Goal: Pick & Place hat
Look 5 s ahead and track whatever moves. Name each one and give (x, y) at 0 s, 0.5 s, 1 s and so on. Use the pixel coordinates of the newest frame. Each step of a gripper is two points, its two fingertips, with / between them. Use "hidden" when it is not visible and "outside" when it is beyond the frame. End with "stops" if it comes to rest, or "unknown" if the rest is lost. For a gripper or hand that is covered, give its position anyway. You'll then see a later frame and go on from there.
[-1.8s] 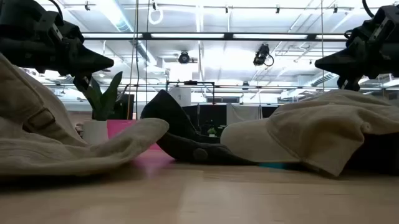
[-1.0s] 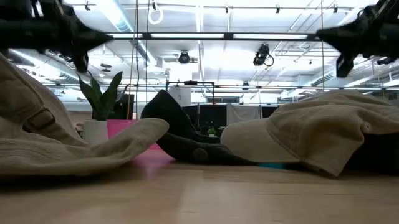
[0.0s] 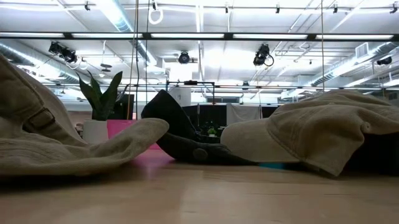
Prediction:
tan cap with buckle: (41, 128) (41, 128) (41, 128) (41, 128) (41, 128) (41, 128) (39, 130) (57, 93) (114, 28) (157, 15) (174, 29)
dark grey cap: (206, 138) (206, 138) (206, 138) (206, 138) (206, 138) (206, 138) (206, 138) (214, 132) (210, 136) (204, 140) (204, 140)
robot's left gripper: outside outside (113, 20)/(121, 4) (81, 50)/(99, 37) (66, 73)/(89, 63) (37, 101)/(72, 90) (50, 107)/(66, 102) (74, 90)/(75, 89) (125, 20)/(125, 19) outside outside

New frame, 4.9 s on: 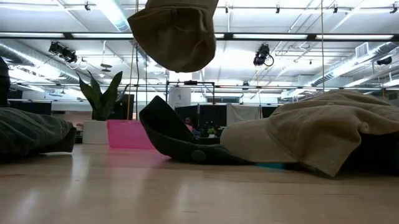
tan cap with buckle: (176, 30) (169, 28) (174, 21) (196, 9) (210, 2) (210, 2) (211, 2) (218, 10) (227, 20) stops

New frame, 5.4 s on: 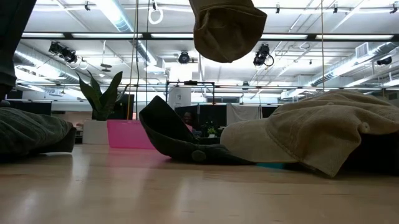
tan cap with buckle: (228, 23) (225, 25) (192, 28) (168, 35) (165, 55) (160, 86) (162, 98) (157, 103) (147, 109) (148, 111) (150, 118)
robot's left gripper: outside outside outside (174, 0)/(174, 0) (170, 22)/(170, 23) (164, 57)/(164, 57) (158, 76)/(158, 76) (153, 77)/(153, 77) (149, 81)/(149, 81) (153, 85)/(153, 85) (159, 101)/(158, 101)
robot's right gripper: outside outside outside outside outside outside/(241, 2) outside/(234, 2) stops

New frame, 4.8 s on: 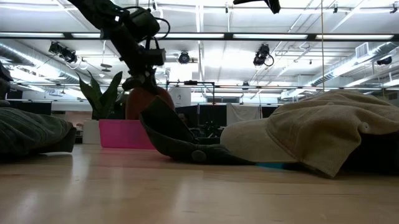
tan cap with buckle: (151, 116) (150, 121) (150, 124) (148, 129) (146, 135) stops
tan cap: (324, 129) (324, 129) (324, 129) (324, 129) (324, 129) (324, 129) (324, 129) (324, 129) (320, 106) (313, 68) (300, 26)
robot's left gripper: (158, 93)/(158, 94) (159, 106)/(159, 107) (160, 109)/(160, 110) (153, 116)/(150, 117) (151, 106)/(149, 106) (176, 72)/(179, 65) (197, 45)/(198, 32) (205, 34)/(205, 18) (211, 26)/(213, 9) (216, 19)/(217, 2) (219, 11)/outside
robot's right gripper: outside/(234, 2) outside/(234, 2) outside/(234, 2) outside/(234, 3) (238, 7)/(240, 11) (309, 18)/(318, 32) (386, 54)/outside (370, 103)/outside (337, 80)/(355, 112) (339, 77)/(340, 78) outside

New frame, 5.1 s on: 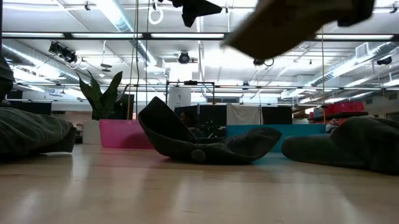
tan cap: (291, 14) (280, 4) (274, 0) (270, 0) (267, 0) hidden hidden hidden hidden (173, 11) (155, 50)
robot's left gripper: (220, 7)/outside outside outside outside outside outside outside outside outside outside (123, 46)/(123, 46)

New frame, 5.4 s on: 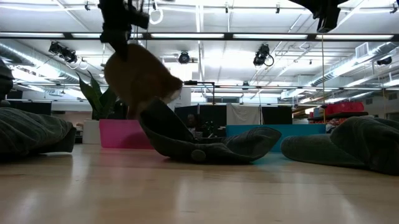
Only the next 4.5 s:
tan cap: (141, 81) (133, 105) (132, 111) (136, 116) (137, 122) (140, 125) (144, 127) (148, 128) (147, 129) (145, 131)
pink plastic bin: (141, 134) (135, 134) (133, 134) (137, 134) (139, 134) (143, 134) (147, 134) stops
robot's left gripper: (127, 60)/(127, 60) (126, 82)/(126, 83) (131, 90)/(130, 90) (137, 94)/(136, 94) (136, 114)/(135, 115) (143, 115)/(138, 116) (147, 107)/(142, 104) (155, 108)/(153, 107) (162, 107)/(158, 107) (151, 117)/(146, 120)
robot's right gripper: outside outside outside/(282, 5) outside/(282, 6) stops

